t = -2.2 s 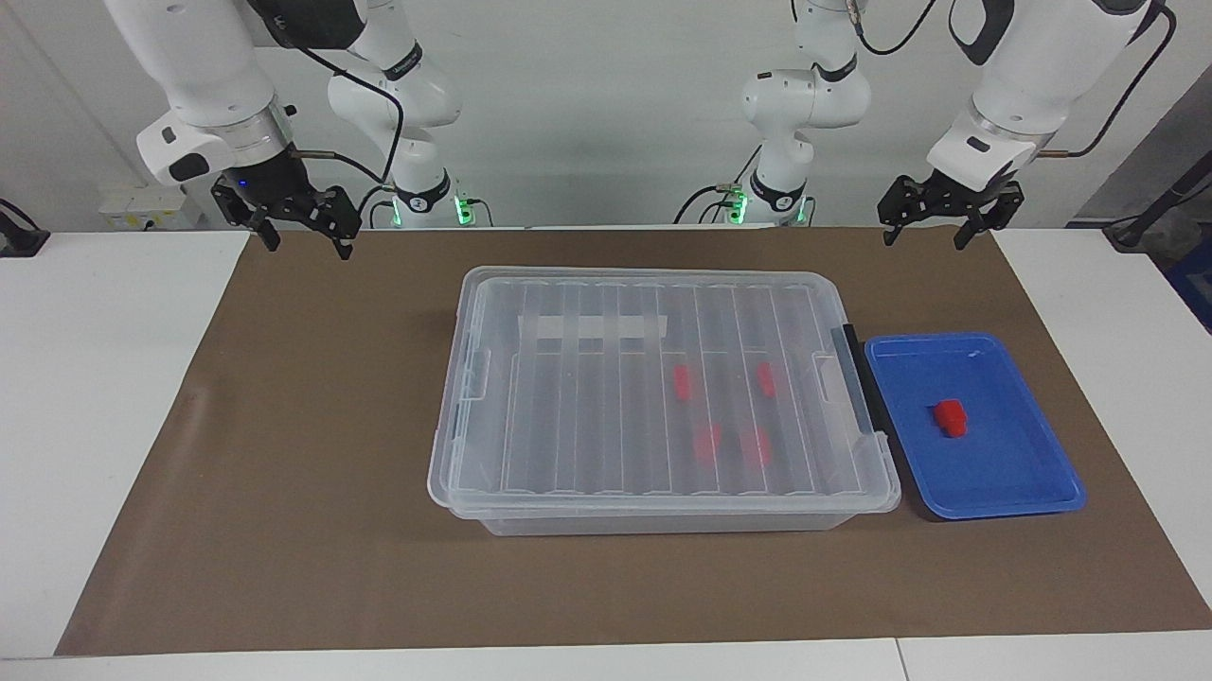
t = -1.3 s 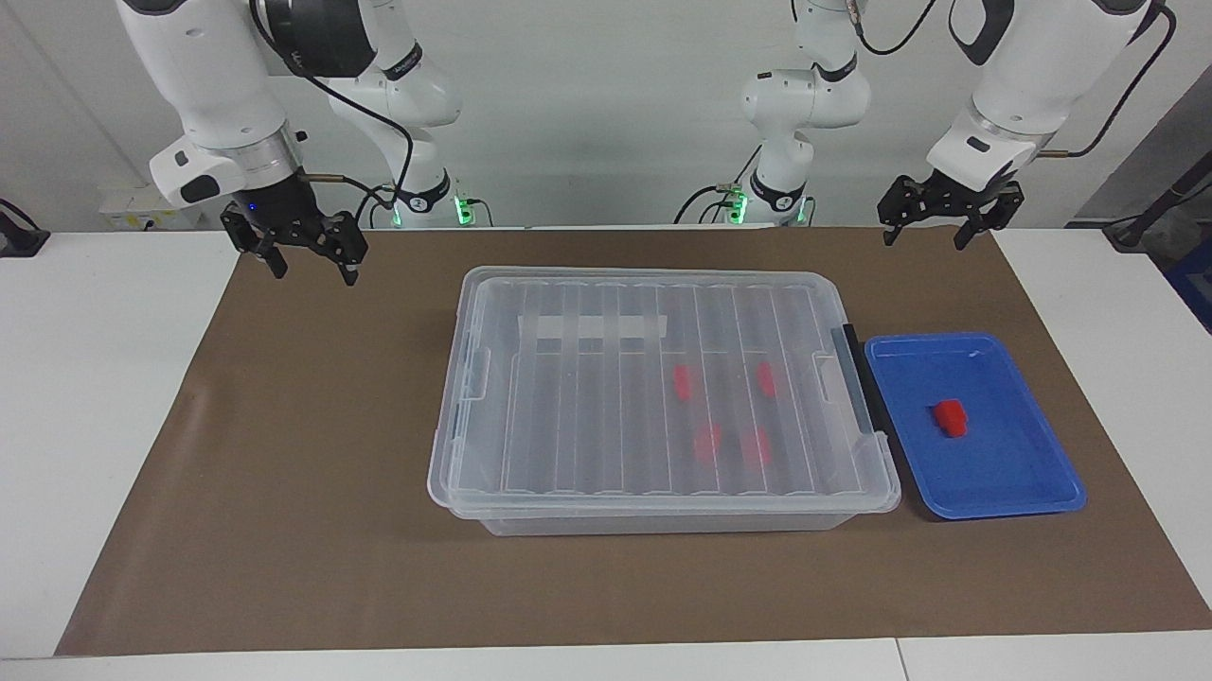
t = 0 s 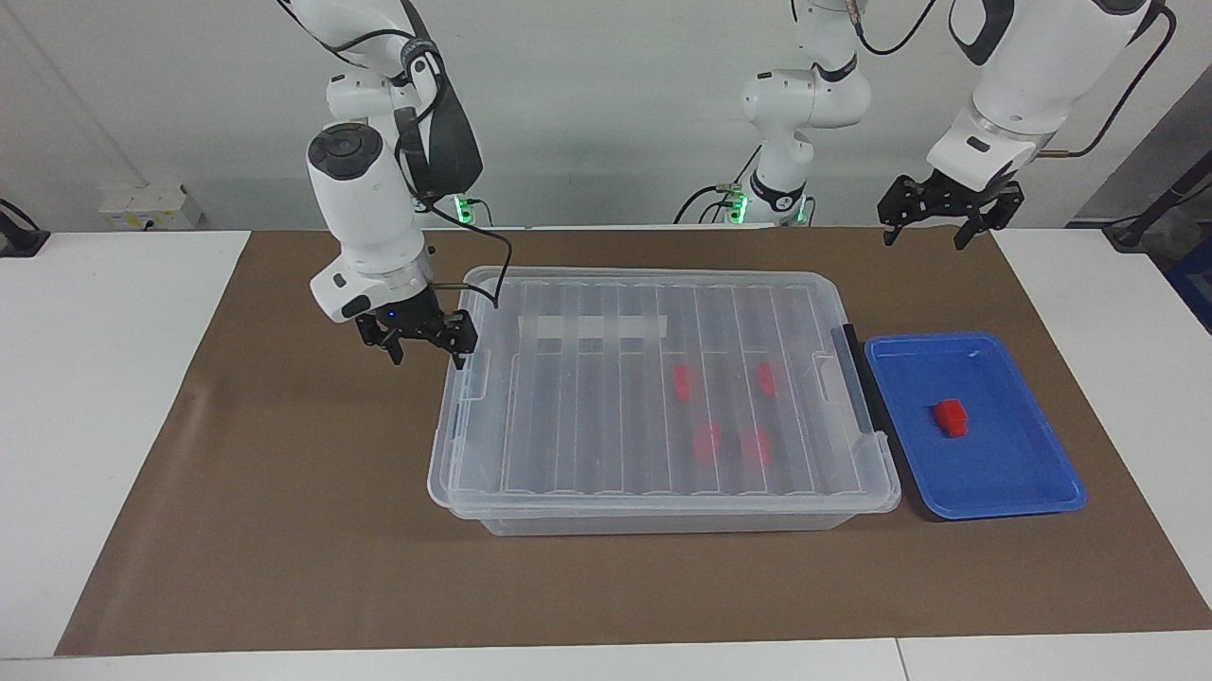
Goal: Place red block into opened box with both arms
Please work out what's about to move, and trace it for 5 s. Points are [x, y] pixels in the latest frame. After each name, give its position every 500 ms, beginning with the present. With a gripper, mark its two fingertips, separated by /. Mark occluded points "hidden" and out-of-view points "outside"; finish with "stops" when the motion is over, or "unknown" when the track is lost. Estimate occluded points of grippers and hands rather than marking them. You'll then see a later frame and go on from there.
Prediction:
clear plastic lid: [657, 384] [657, 384] [636, 385] [584, 385] [531, 383] [494, 382] stops
robot's left gripper: [893, 240]/[958, 243] [893, 240]/[958, 243] [893, 240]/[958, 243] [893, 240]/[958, 243] [912, 246]/[977, 246] [943, 309]/[1003, 304] [924, 377]/[980, 372] [943, 388]/[995, 380] [930, 420]/[980, 413] stops
robot's right gripper: [401, 360]/[458, 365] [410, 364]/[466, 368] [388, 369]/[446, 372] [330, 377]/[391, 374] [269, 381]/[332, 371] [240, 381]/[303, 367] [239, 381]/[303, 366] [252, 339]/[318, 333] [301, 300]/[368, 301] [296, 259]/[365, 264] [289, 253]/[358, 260]

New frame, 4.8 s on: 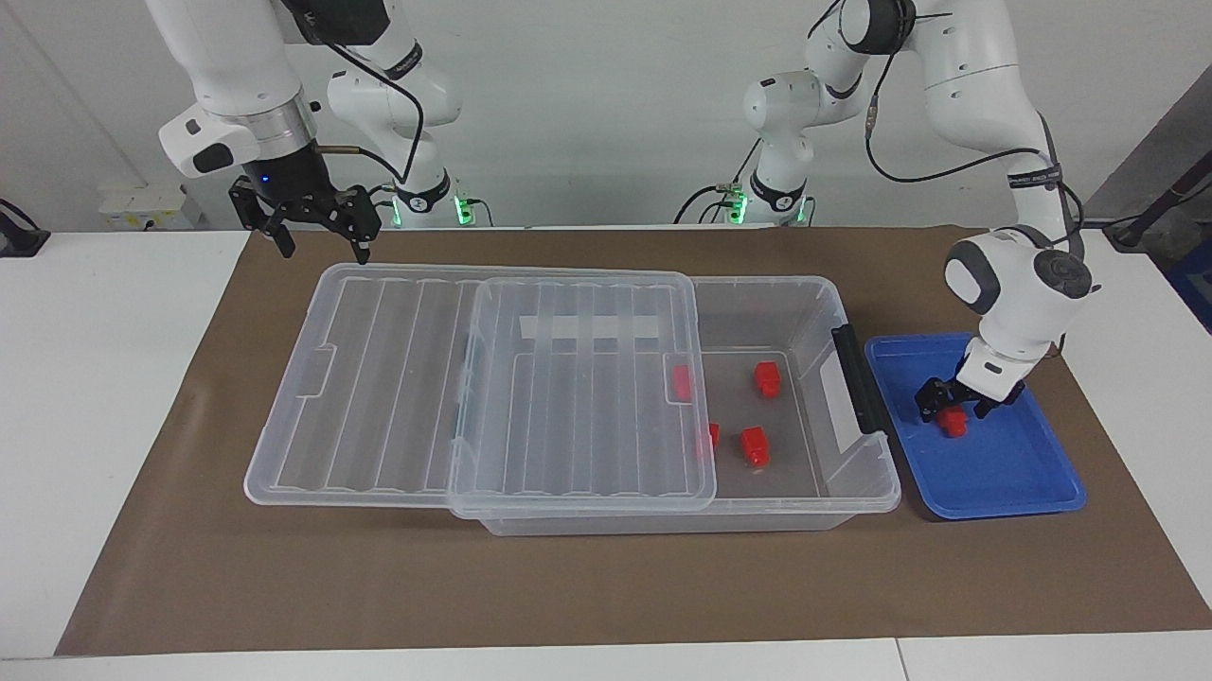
red block: [951, 416] [953, 418] [959, 408] [927, 367] [815, 356] [783, 380] [765, 388] [758, 400] [747, 409] stops
robot's left gripper: [930, 419]/[980, 415] [935, 421]/[964, 419] [943, 410]/[961, 409] [928, 364]/[946, 360] [791, 357]/[809, 349] [769, 384]/[786, 376] [749, 394]/[765, 387] [745, 407]/[761, 401] [735, 415]/[751, 409] [727, 411]/[743, 405] [726, 410]/[742, 404]
robot's right gripper: [292, 252]/[362, 259] [282, 253]/[351, 261] [278, 249]/[346, 258] [278, 246]/[345, 256] [272, 247]/[340, 255] [272, 247]/[340, 256] [272, 249]/[340, 257] [263, 258]/[331, 266] [242, 277]/[306, 285] [241, 321]/[263, 324] [253, 350]/[254, 351]

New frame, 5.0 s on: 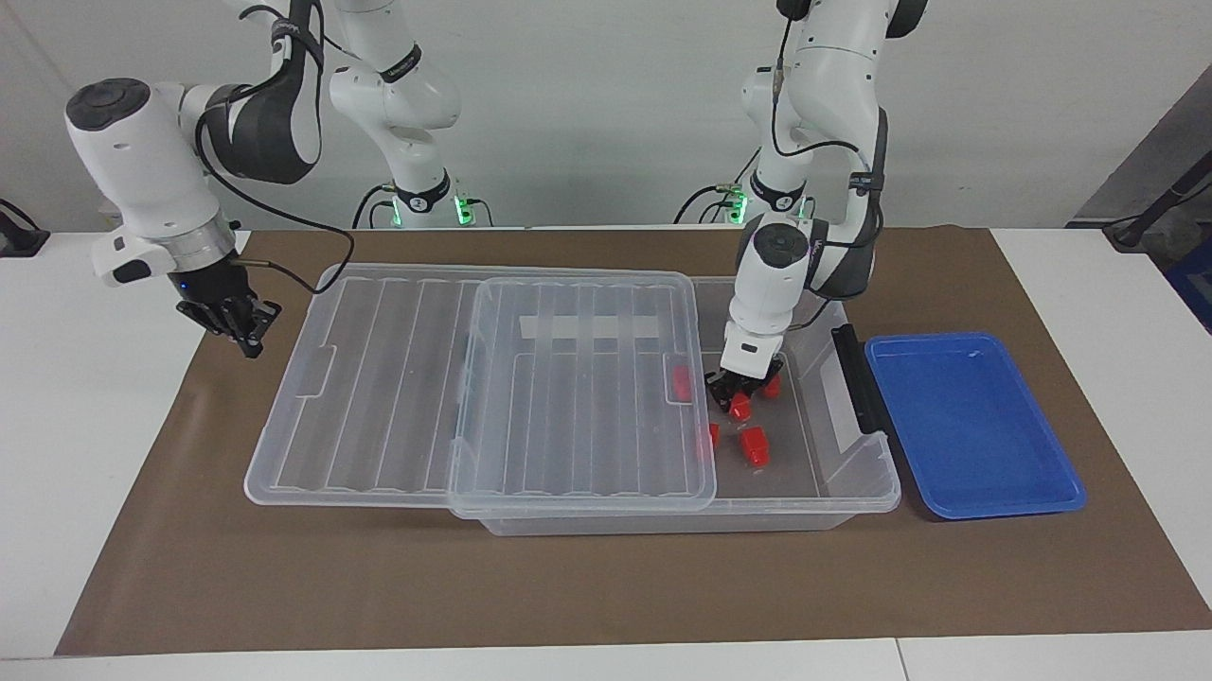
clear plastic lid: [494, 382] [494, 382] [494, 382] [502, 382] [528, 383] [562, 384] [592, 384] [619, 384] [645, 384] [656, 384] [657, 384]
robot's left gripper: [725, 410]/[742, 404] [720, 408]/[751, 396] [733, 397]/[766, 383] [791, 371]/[834, 352] [903, 299]/[965, 291] [879, 264]/[945, 260] [878, 238]/[946, 239] [878, 236]/[946, 237] [891, 255]/[957, 255] [887, 261]/[953, 261] [875, 259]/[941, 261]
robot's right gripper: [254, 352]/[255, 352] [264, 363]/[264, 363] [273, 371]/[274, 371] [294, 372]/[295, 372] [312, 371]/[313, 371] [354, 366]/[354, 366] [385, 363]/[385, 363] [413, 359]/[414, 359] [438, 350]/[439, 350] [448, 347]/[449, 347] [431, 347]/[431, 347]

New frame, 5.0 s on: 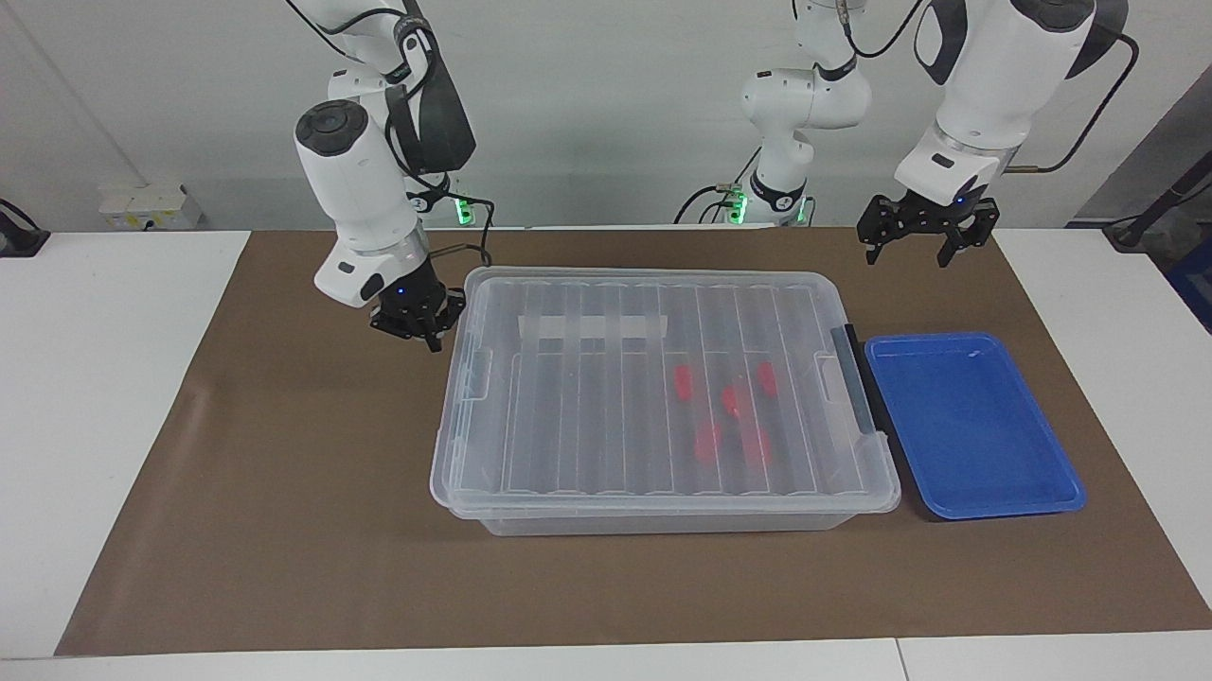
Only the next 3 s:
robot's left gripper: [876, 259]/[942, 261] [879, 259]/[945, 261] [883, 259]/[948, 260] [883, 259]/[949, 260] [890, 260]/[955, 260] [898, 263]/[965, 262] [901, 262]/[968, 261]
robot's right gripper: [435, 347]/[435, 347] [371, 333]/[372, 333] [352, 321]/[353, 321] [319, 299]/[344, 300] [264, 259]/[334, 266] [262, 244]/[329, 253] [268, 239]/[335, 249]

